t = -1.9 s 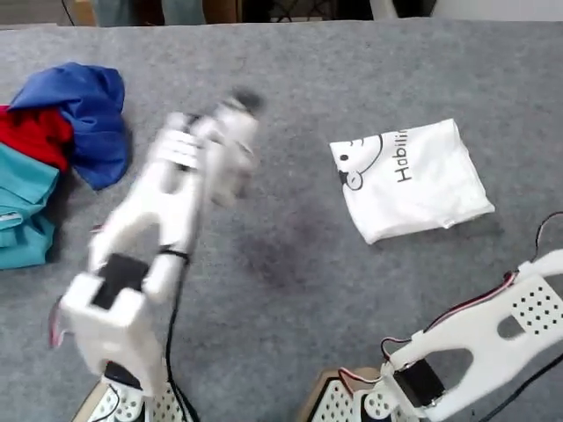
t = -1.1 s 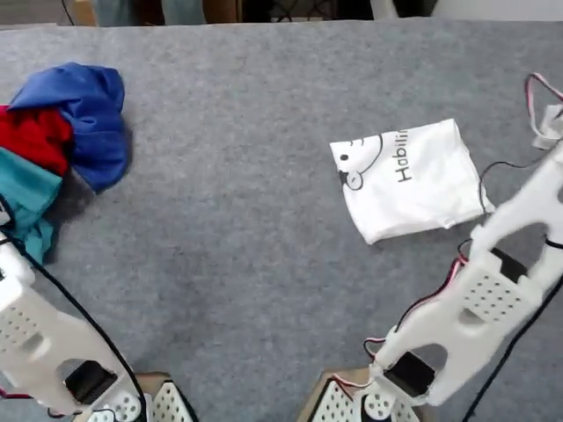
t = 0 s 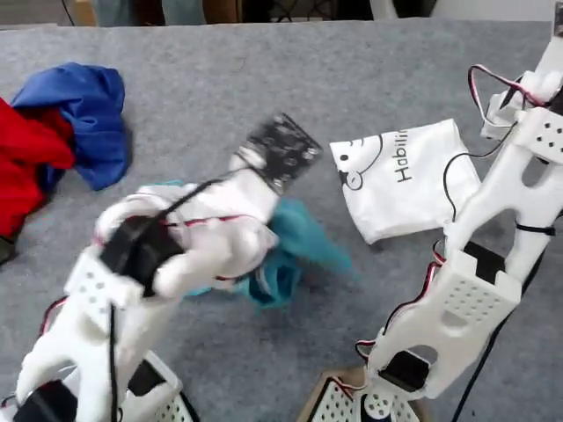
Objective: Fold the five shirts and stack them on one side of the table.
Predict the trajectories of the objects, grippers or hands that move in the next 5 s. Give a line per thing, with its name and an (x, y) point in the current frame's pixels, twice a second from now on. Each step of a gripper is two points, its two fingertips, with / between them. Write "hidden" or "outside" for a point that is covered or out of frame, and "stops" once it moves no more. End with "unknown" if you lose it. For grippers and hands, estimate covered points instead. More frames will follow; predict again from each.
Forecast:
teal t-shirt: (242, 243) (247, 258) (251, 271) (251, 271) (251, 271) (251, 271) (251, 271) (251, 271) (245, 270) (231, 268) (216, 266)
left gripper: (249, 271)/(243, 268) (213, 274)/(181, 270) (181, 276)/(132, 271) (182, 280)/(143, 274) (200, 288)/(168, 280) (204, 289)/(184, 284) (205, 286)/(196, 283) (199, 265)/(193, 263) (176, 237)/(170, 236) (128, 205)/(121, 205) (79, 172)/(72, 174)
right gripper: (494, 134)/(524, 144) (454, 142)/(487, 149) (419, 156)/(455, 162) (409, 183)/(449, 189) (408, 186)/(449, 191) (408, 186)/(449, 191) (408, 186)/(449, 191) (402, 201)/(457, 202) (375, 224)/(435, 220) (320, 252)/(366, 243) (266, 280)/(298, 266)

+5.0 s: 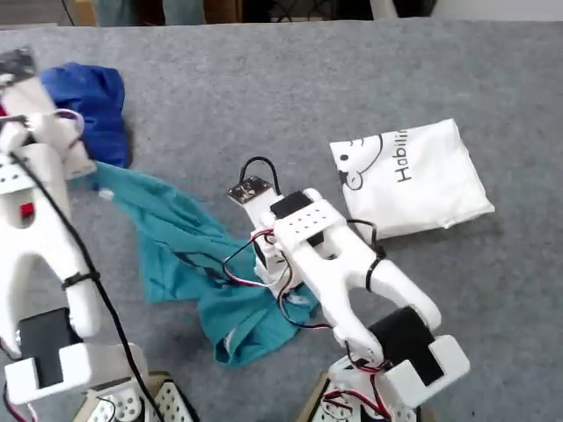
teal t-shirt: (216, 266) (177, 271) (173, 276) (178, 277) (175, 276) (174, 275) (199, 237) (154, 134) (179, 190) (204, 247) (210, 254)
left gripper: (79, 172)/(72, 174) outside outside outside outside outside (19, 220)/(13, 222) outside outside (71, 182)/(64, 184) (91, 208)/(84, 209)
right gripper: (266, 280)/(298, 266) (258, 305)/(289, 291) (259, 287)/(290, 273) (220, 243)/(248, 231) (200, 234)/(219, 226) (213, 245)/(220, 242) (259, 154)/(267, 149) (299, 37)/(311, 34) (287, 78)/(296, 75) (274, 119)/(282, 116) (284, 175)/(292, 172)

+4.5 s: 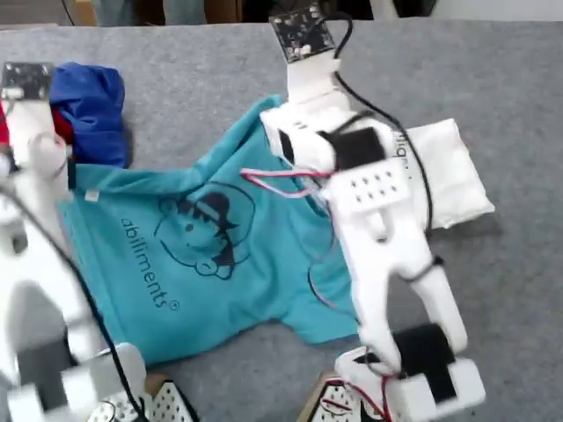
teal t-shirt: (204, 247) (210, 254) (215, 262) (220, 270) (223, 279) stops
left gripper: (71, 182)/(64, 184) (91, 208)/(84, 209) (110, 233)/(103, 234) (115, 253)/(109, 254) (100, 262)/(94, 263) (97, 267)/(91, 268) (99, 266)/(93, 267) (99, 266)/(93, 267) (99, 266)/(93, 267) (99, 266)/(93, 267) (98, 254)/(92, 255)
right gripper: (274, 119)/(282, 116) (284, 175)/(292, 172) (293, 231)/(301, 228) (308, 263)/(318, 259) (329, 258)/(347, 252) (320, 234)/(345, 226) (302, 221)/(327, 214) (302, 219)/(325, 212) (304, 211)/(326, 206) (305, 216)/(328, 210) (309, 213)/(323, 209)

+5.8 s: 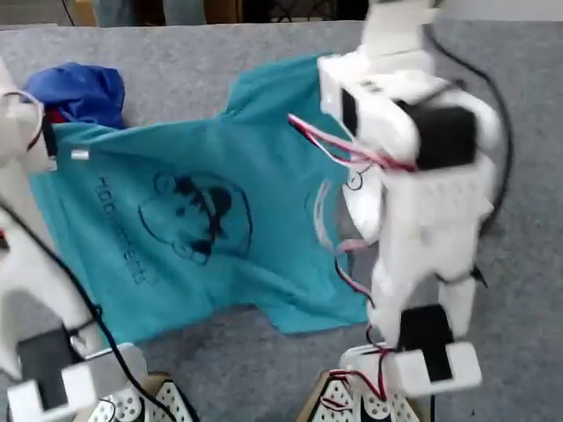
teal t-shirt: (211, 209) (230, 218) (248, 224) (264, 222) (274, 219) (257, 218) (240, 216) (232, 217) (235, 223) (238, 229) (239, 234)
left gripper: (53, 136)/(45, 139) outside outside outside outside outside outside (92, 187)/(84, 188) (98, 225)/(91, 226) (105, 264)/(98, 264) (113, 289)/(105, 289)
right gripper: (330, 70)/(340, 68) (395, 41)/(410, 38) (456, 20)/(475, 17) (499, 31)/(521, 28) (516, 44)/(538, 41) (428, 65)/(445, 62) (340, 86)/(352, 83) (294, 124)/(303, 121) (313, 187)/(321, 183) (333, 250)/(339, 245) (346, 300)/(352, 295)

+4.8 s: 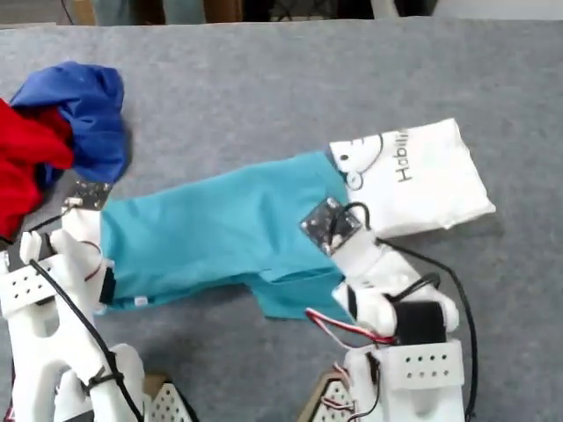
teal t-shirt: (239, 233) (237, 237) (230, 241) (229, 242) stops
left gripper: (109, 287)/(102, 287) (105, 278)/(88, 280) (81, 248)/(40, 255) (97, 219)/(59, 226) (90, 223)/(58, 233) (78, 215)/(43, 229) (78, 232)/(41, 243) (87, 240)/(48, 249) (95, 247)/(57, 255) (103, 258)/(65, 264) (107, 264)/(70, 269)
right gripper: (344, 288)/(350, 282) (347, 293)/(360, 285) (347, 260)/(375, 245) (309, 193)/(340, 180) (305, 169)/(331, 161) (310, 152)/(336, 143) (308, 222)/(331, 204) (314, 298)/(324, 271) (320, 321)/(323, 297) (323, 312)/(325, 299) (320, 292)/(323, 285)

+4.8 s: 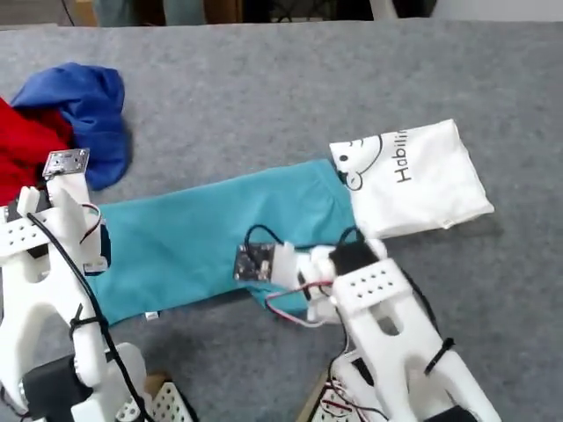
teal t-shirt: (227, 244) (221, 241) (214, 239) (209, 237) (209, 237) (208, 237) (197, 238) (180, 238) (208, 233) (236, 229) (242, 226)
left gripper: (107, 264)/(70, 269) (107, 264)/(70, 269) (107, 264)/(70, 269) (104, 266)/(67, 273) (93, 274)/(57, 289) (105, 274)/(77, 286) (82, 274)/(76, 277) (67, 253)/(61, 256) (158, 232)/(152, 233) (250, 211)/(243, 210) (279, 200)/(272, 198)
right gripper: (325, 307)/(326, 300) (314, 269)/(317, 263) (303, 232)/(308, 226) (295, 207)/(302, 197) (296, 231)/(308, 202) (296, 244)/(309, 215) (296, 236)/(309, 207) (308, 202)/(326, 171) (381, 182)/(406, 154) (454, 162)/(487, 136) (467, 157)/(501, 132)

